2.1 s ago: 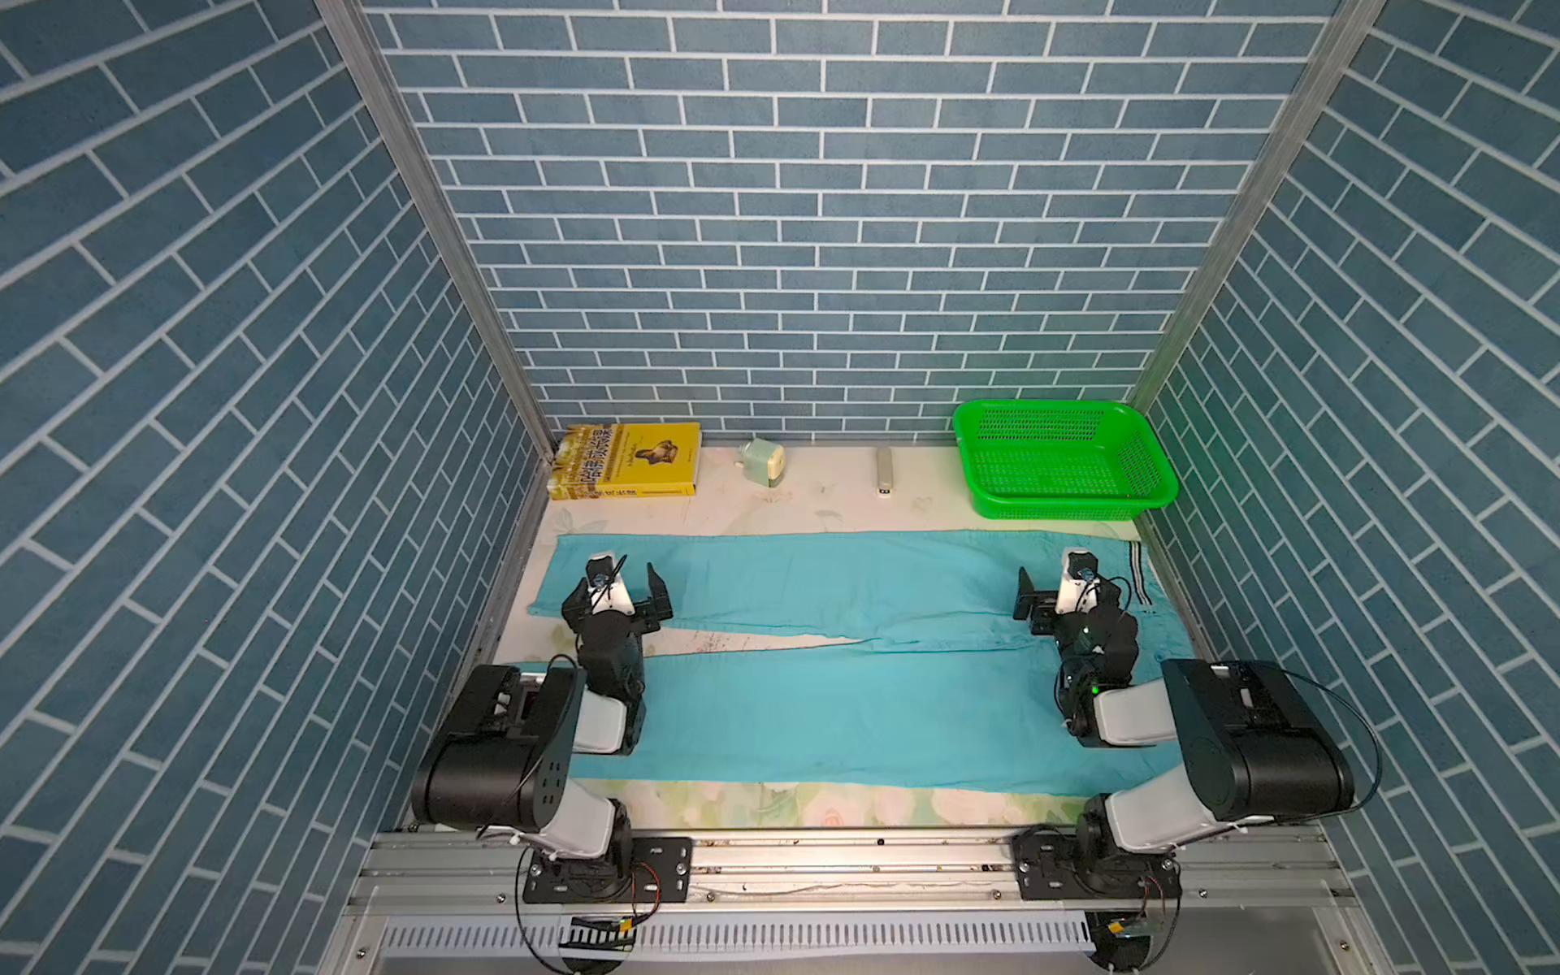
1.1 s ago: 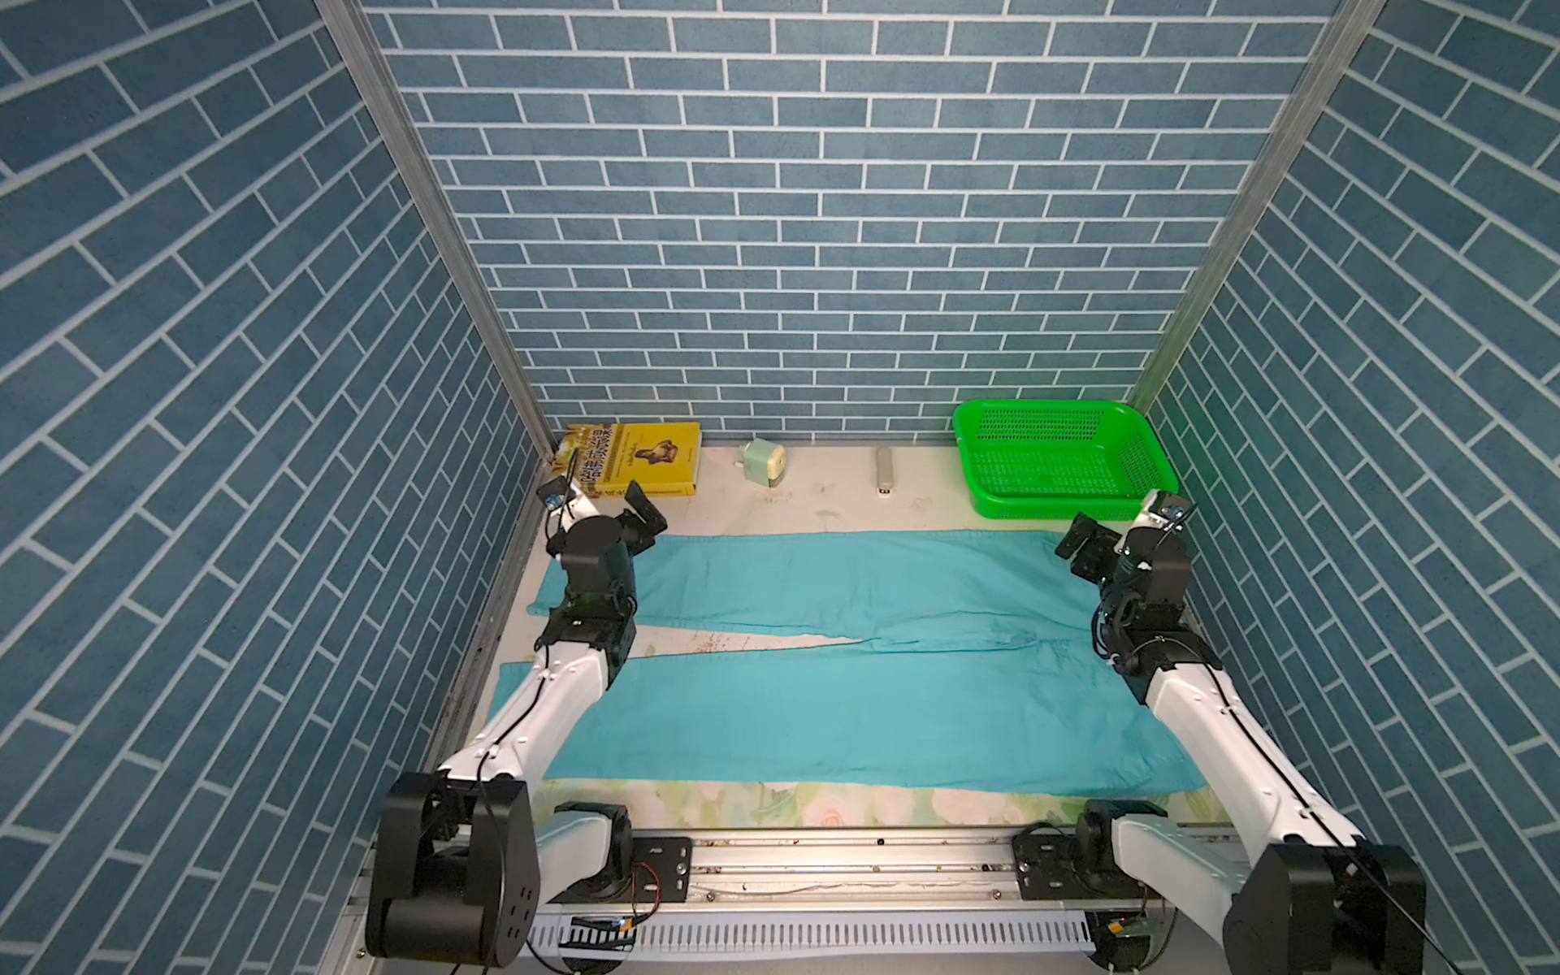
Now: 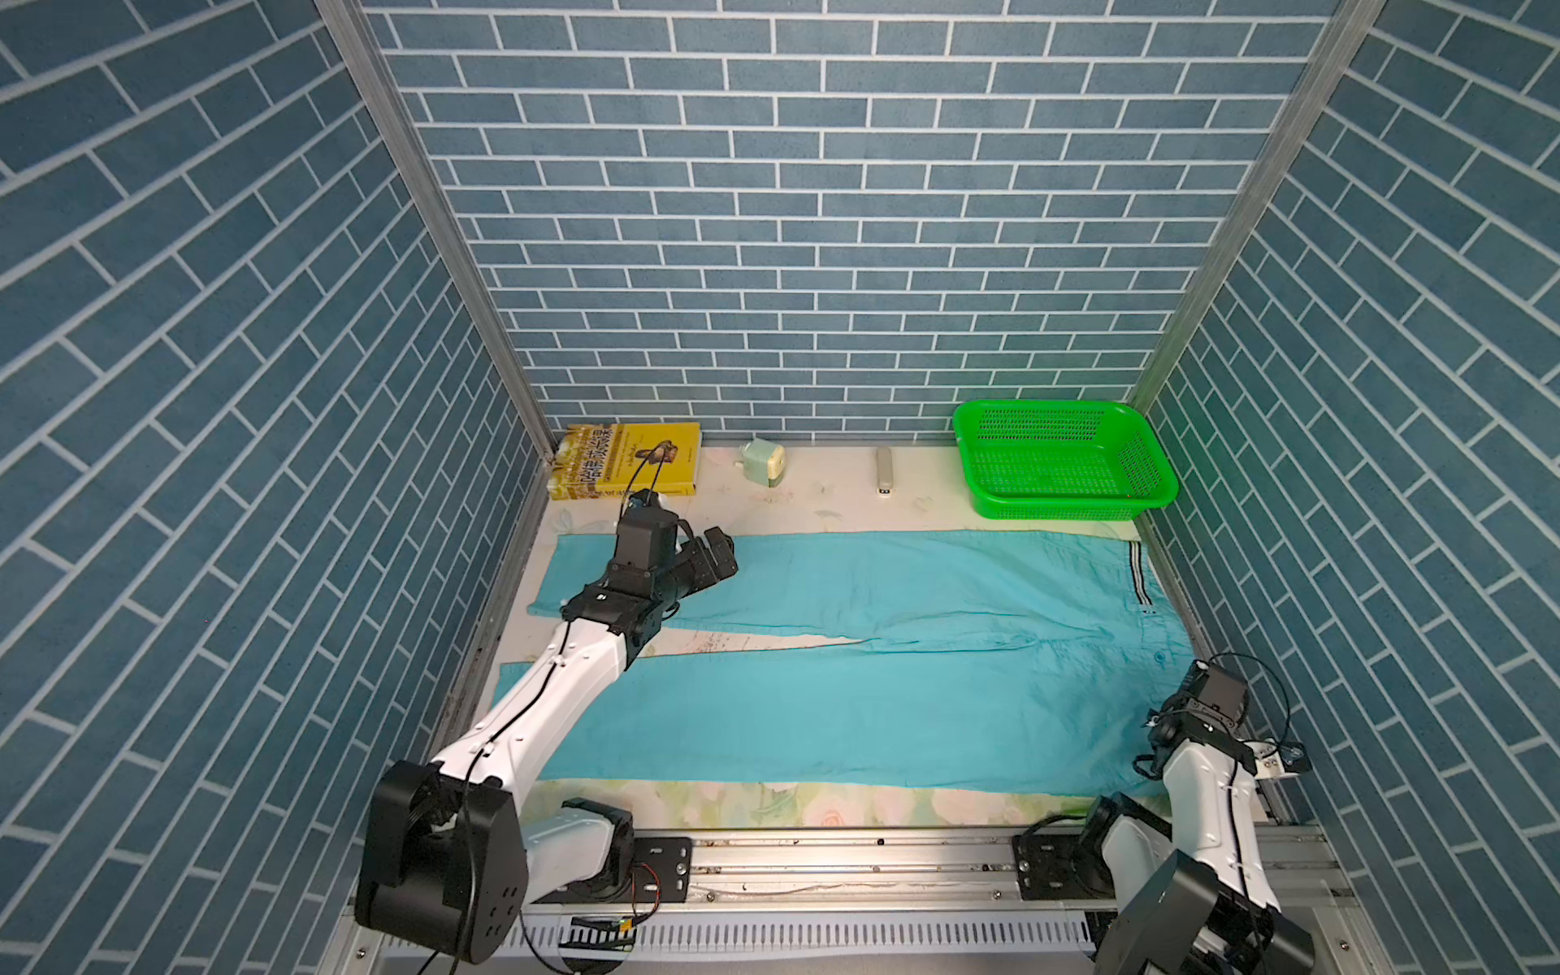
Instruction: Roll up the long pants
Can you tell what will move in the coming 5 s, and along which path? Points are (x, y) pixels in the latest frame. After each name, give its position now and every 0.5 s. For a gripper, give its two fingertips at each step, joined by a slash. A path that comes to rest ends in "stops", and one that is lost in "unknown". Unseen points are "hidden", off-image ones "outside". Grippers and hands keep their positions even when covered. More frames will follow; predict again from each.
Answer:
turquoise long pants: (863, 661) (864, 658) (866, 654) (868, 651) (868, 651) (868, 651) (870, 648) (873, 643) (853, 604) (868, 619) (907, 628)
left gripper: (714, 526)/(736, 565) (667, 555)/(686, 587) (606, 605)/(612, 644) (549, 668)/(539, 724) (539, 691)/(531, 743) (544, 698)/(538, 746) (545, 707)/(542, 741) (544, 714)/(544, 729) (497, 629)/(497, 641) (519, 590)/(517, 602) (590, 534)/(588, 546)
right gripper: (1153, 721)/(1168, 756) (1154, 715)/(1166, 746) (1156, 708)/(1164, 738) (1158, 702)/(1163, 734) (1158, 702)/(1163, 734) (1158, 702)/(1163, 734) (1160, 705)/(1164, 731) (1163, 709)/(1165, 726) (1202, 665)/(1204, 680) (1221, 648)/(1224, 663) (1197, 634)/(1199, 649)

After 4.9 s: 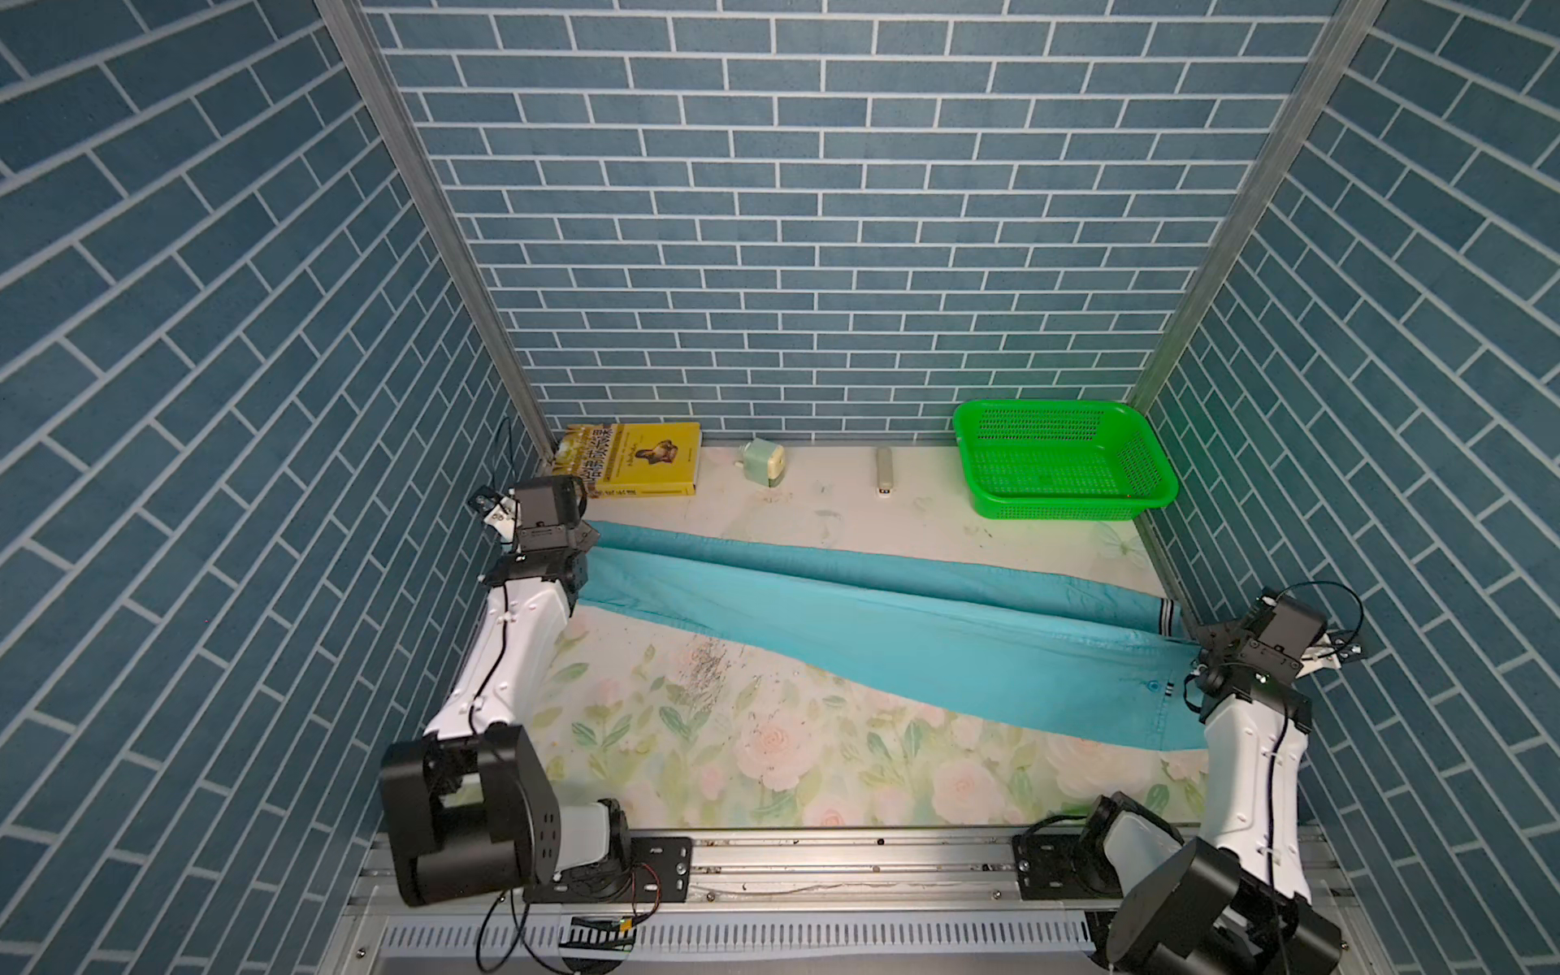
left gripper: (592, 536)/(590, 548) (580, 526)/(580, 539) (612, 548)/(609, 558) (613, 544)/(611, 555) (615, 540)/(613, 552) (617, 536)/(614, 548) (639, 539)/(634, 551) (641, 531)/(636, 544) (643, 529)/(639, 541) (657, 512)/(647, 539) (670, 495)/(656, 536)
right gripper: (1197, 636)/(1199, 651) (1197, 626)/(1199, 641) (1168, 619)/(1170, 634) (1169, 613)/(1172, 627) (1171, 606)/(1173, 621) (1172, 600)/(1175, 614) (1163, 600)/(1165, 614) (1155, 583)/(1158, 597) (1150, 570)/(1153, 585) (1143, 544)/(1152, 565) (1136, 517)/(1150, 546)

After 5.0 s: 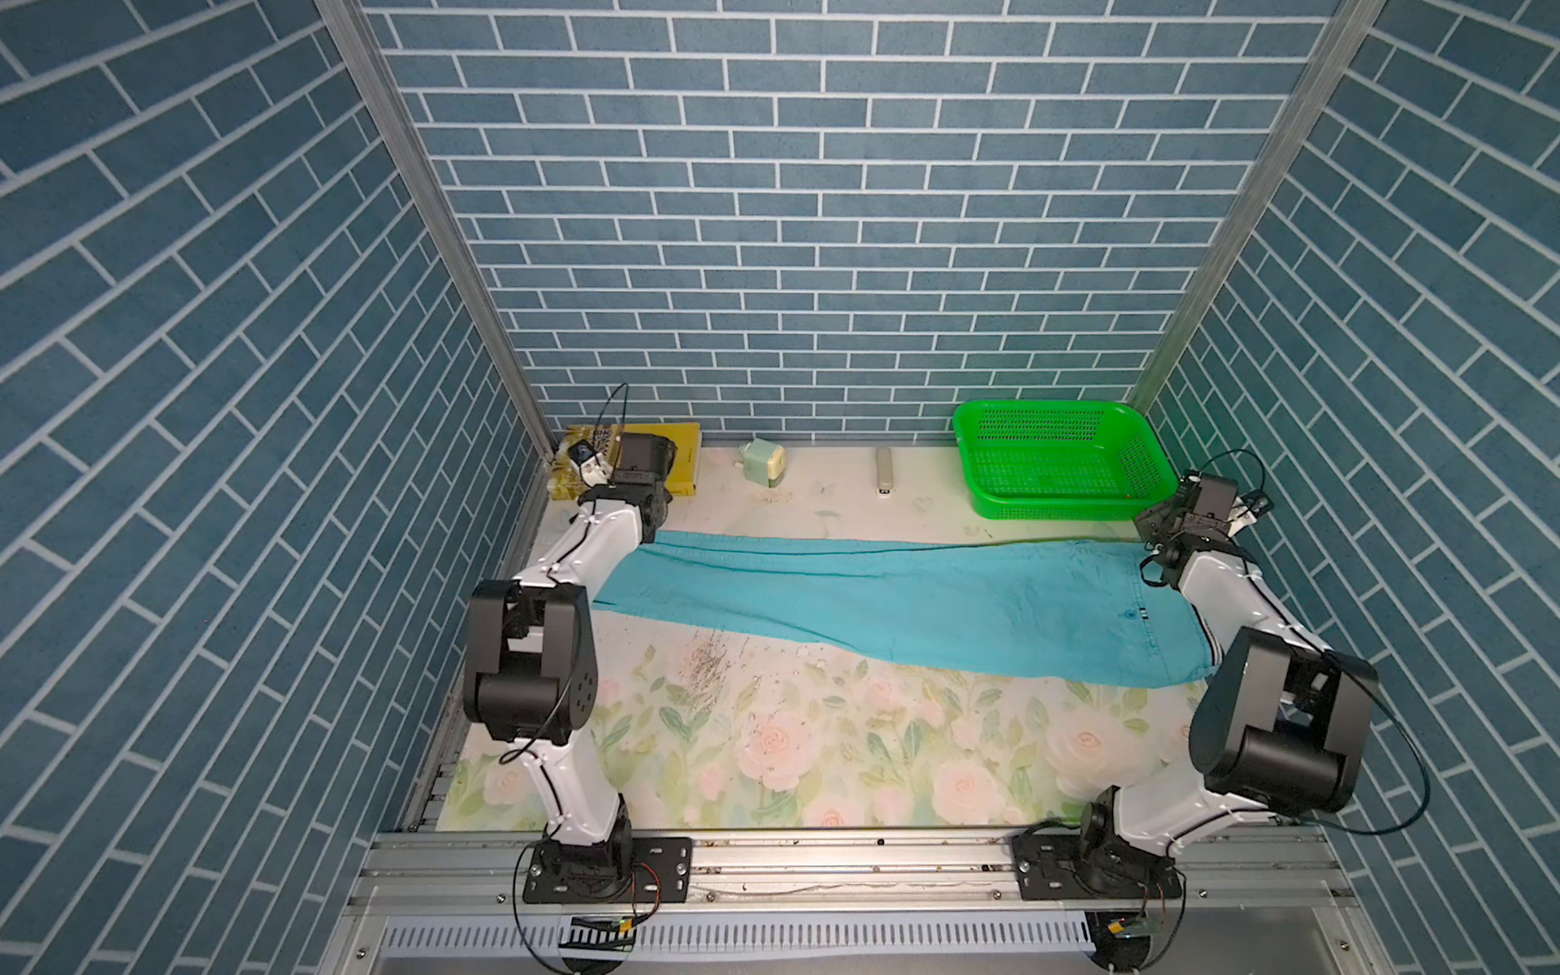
turquoise long pants: (912, 604) (912, 604) (912, 604) (912, 604) (912, 604) (912, 604) (912, 604) (923, 604) (952, 604) (975, 607) (975, 607)
left gripper: (670, 495)/(656, 536) (710, 500)/(687, 535) (749, 505)/(718, 535) (771, 514)/(733, 541) (727, 537)/(680, 579) (682, 559)/(627, 616) (651, 578)/(597, 637) (670, 560)/(641, 595) (803, 561)/(799, 578) (961, 620)/(967, 645) (840, 537)/(840, 584)
right gripper: (1136, 517)/(1150, 546) (1111, 527)/(1131, 560) (1087, 538)/(1111, 574) (1061, 546)/(1089, 585) (1029, 546)/(1061, 583) (997, 546)/(1033, 581) (977, 546)/(1016, 580) (978, 545)/(1017, 580) (990, 550)/(1030, 588) (1000, 564)/(1042, 604) (949, 565)/(989, 600)

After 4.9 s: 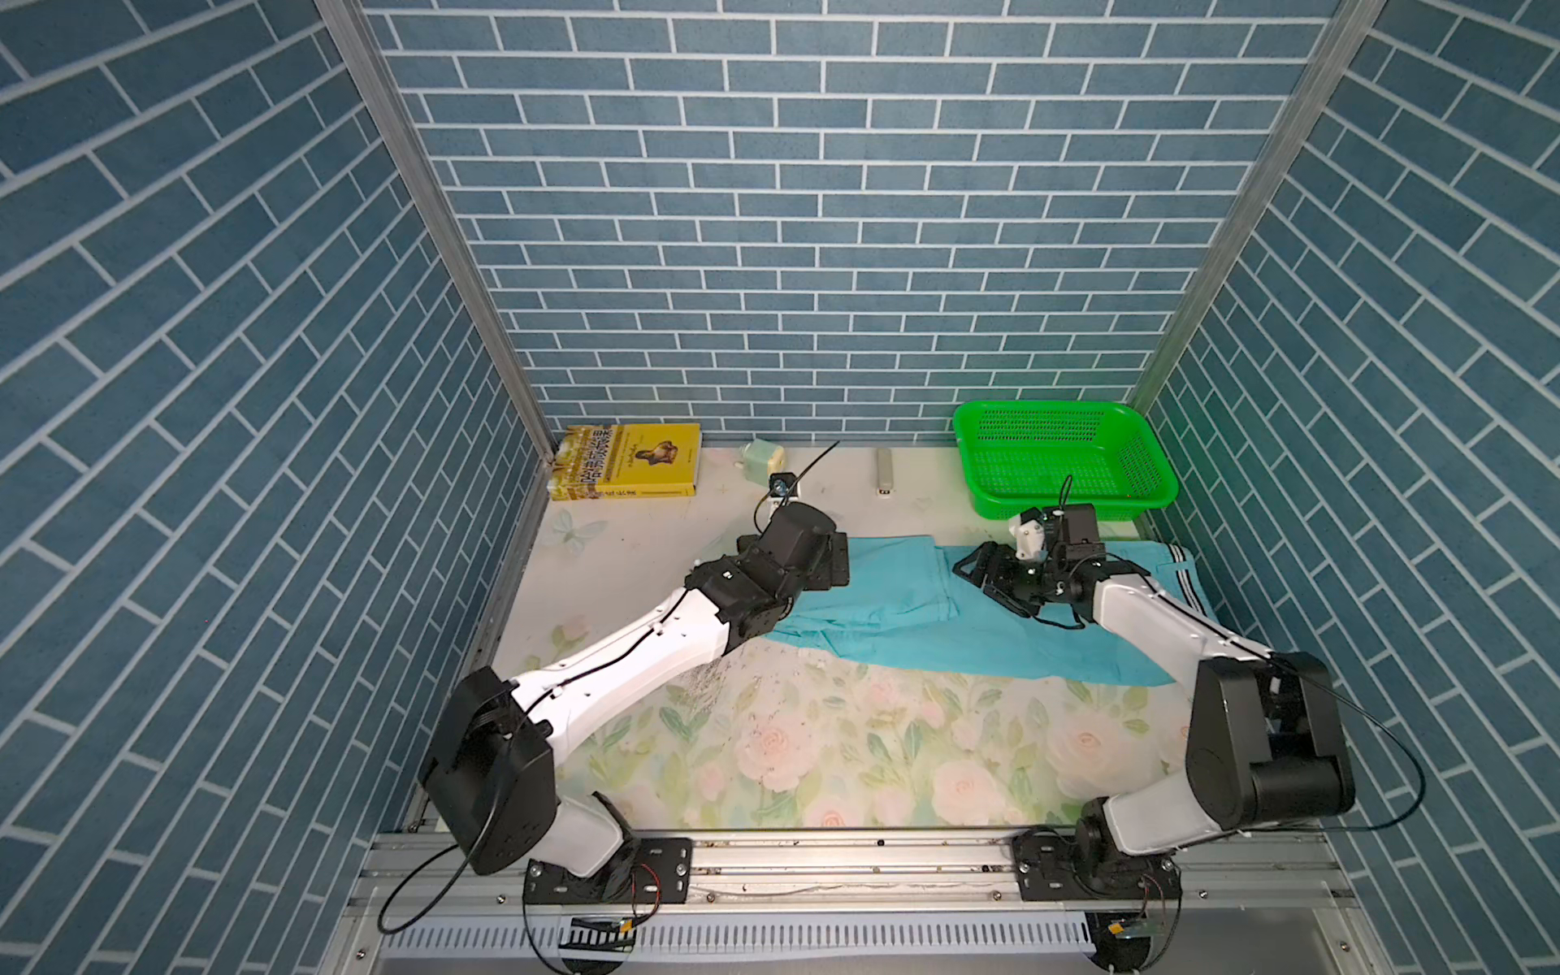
turquoise long pants: (975, 607) (973, 607) (971, 606) (969, 603) (989, 594) (1013, 603) (1024, 612) (1024, 612) (1016, 612) (1016, 612) (1029, 607)
left gripper: (846, 536)/(846, 583) (817, 539)/(819, 590) (781, 540)/(787, 592) (741, 554)/(753, 611) (767, 555)/(776, 608) (827, 572)/(830, 620) (882, 590)/(882, 635) (884, 599)/(882, 639) (775, 573)/(775, 607) (819, 578)/(817, 624) (880, 595)/(880, 639)
right gripper: (955, 565)/(997, 602) (921, 563)/(955, 592) (878, 576)/(906, 596) (834, 570)/(845, 583) (947, 520)/(952, 536) (1040, 530)/(1041, 547) (1080, 558)/(1078, 575) (1077, 565)/(1075, 582) (1031, 580)/(1026, 597) (1012, 551)/(1009, 568) (1085, 546)/(1082, 563)

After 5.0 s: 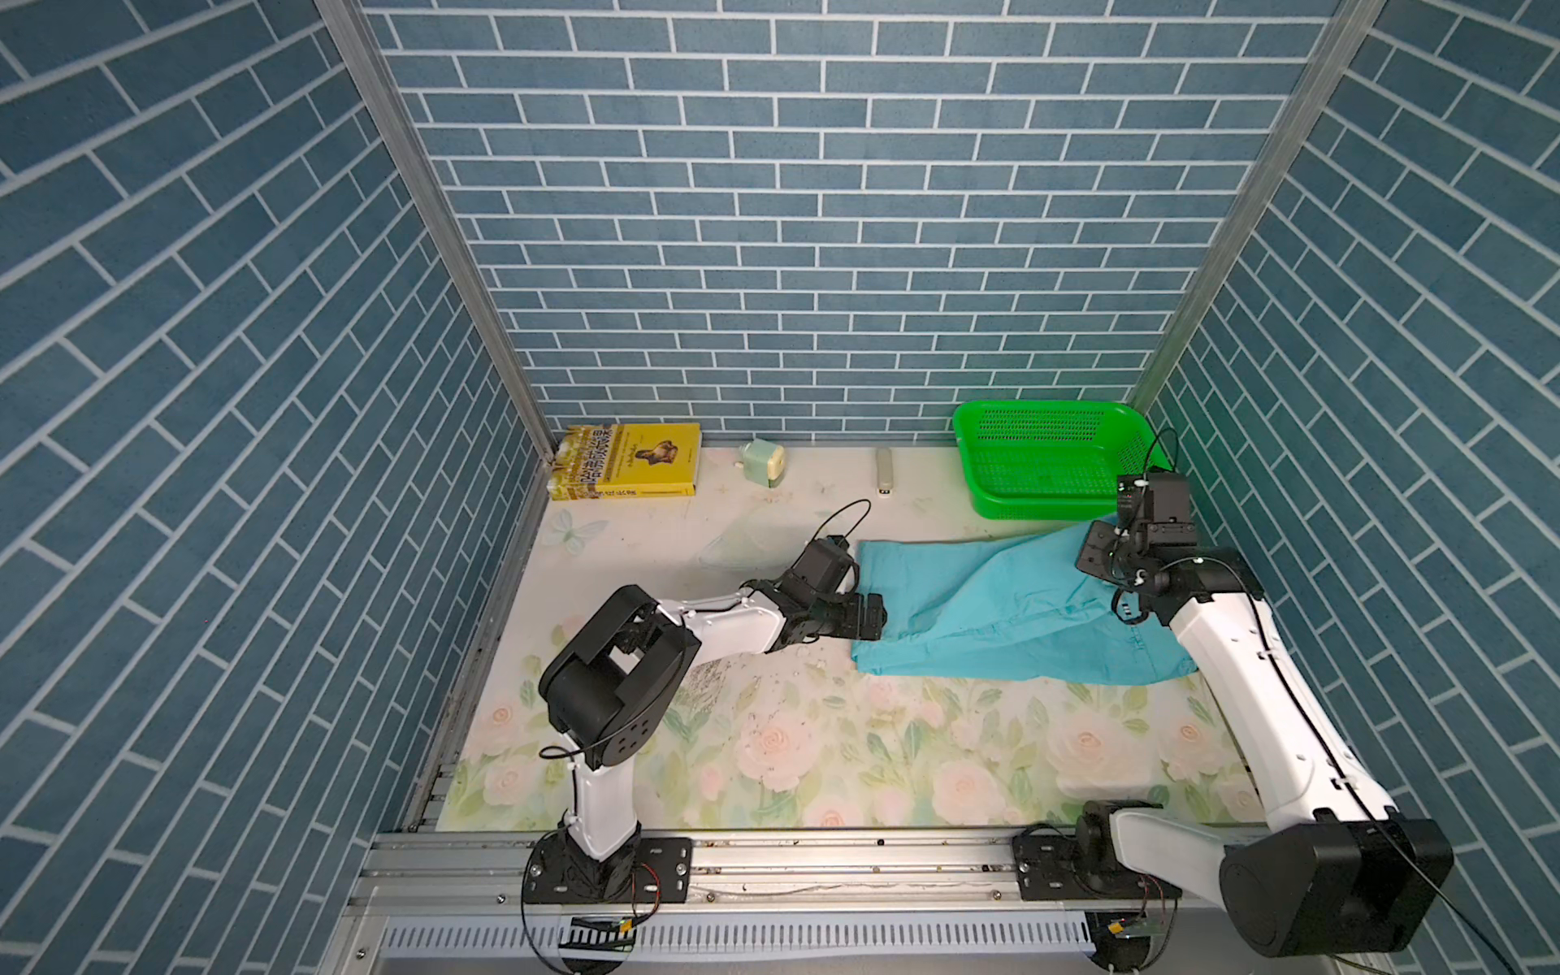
turquoise long pants: (1029, 607) (1032, 610) (997, 609) (907, 602) (910, 606) stops
left gripper: (880, 595)/(880, 639) (881, 599)/(880, 642) (846, 592)/(845, 633) (756, 565)/(758, 607) (784, 555)/(784, 596) (840, 533)/(837, 576) (854, 532)/(848, 574) (827, 549)/(820, 589) (813, 556)/(807, 595) stops
right gripper: (1085, 546)/(1082, 563) (1088, 555)/(1084, 572) (1066, 556)/(1062, 574) (1007, 546)/(1004, 563) (1033, 565)/(1025, 600) (1031, 561)/(1020, 605) (1035, 557)/(1023, 602) (1055, 563)/(1041, 605) (1061, 569)/(1048, 606) stops

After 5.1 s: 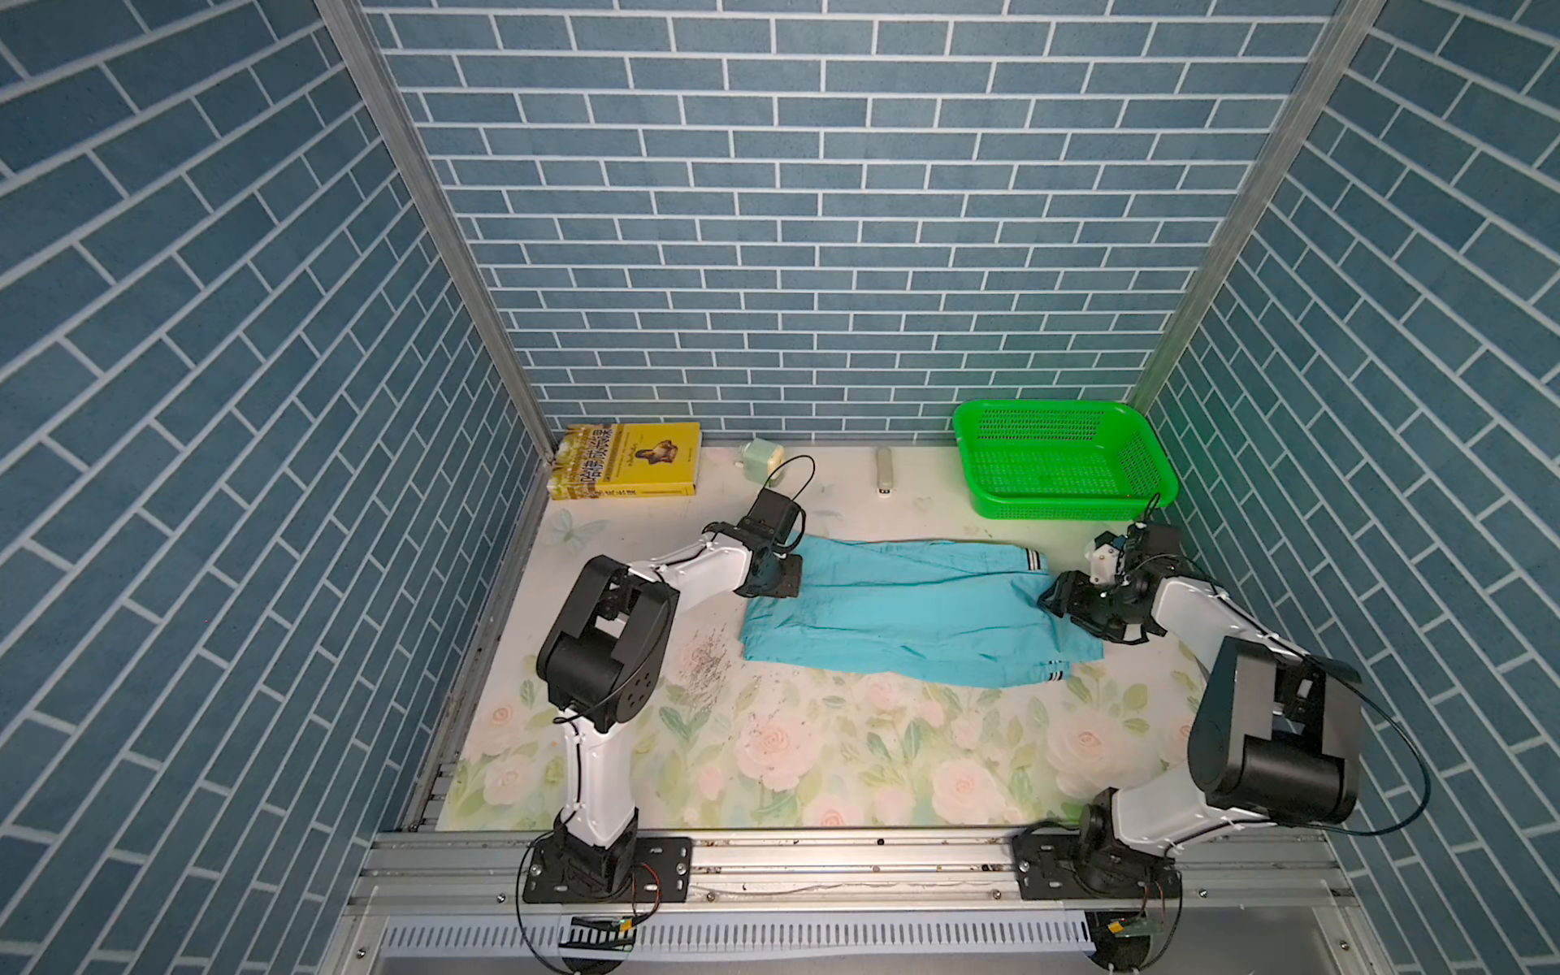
turquoise long pants: (921, 609) (901, 596) (881, 583) (860, 570) (887, 583) (897, 600) (897, 605) (896, 610) (892, 612) stops
left gripper: (799, 556)/(797, 595) (761, 545)/(764, 584) (723, 535)/(730, 574) (685, 524)/(697, 563) (683, 524)/(697, 561) (694, 523)/(707, 560) (778, 515)/(781, 555) (842, 518)/(838, 560) (821, 563)/(821, 607) (756, 603)/(760, 645) (834, 519)/(829, 563)
right gripper: (1055, 580)/(1046, 604) (948, 511)/(949, 539) (841, 442)/(852, 475) (734, 373)/(756, 409) (904, 468)/(906, 491) (1004, 525)/(1000, 549) (1006, 535)/(1001, 570) (1000, 552)/(994, 595) (965, 595)/(953, 631) (917, 610)/(905, 649) (924, 614)/(914, 656)

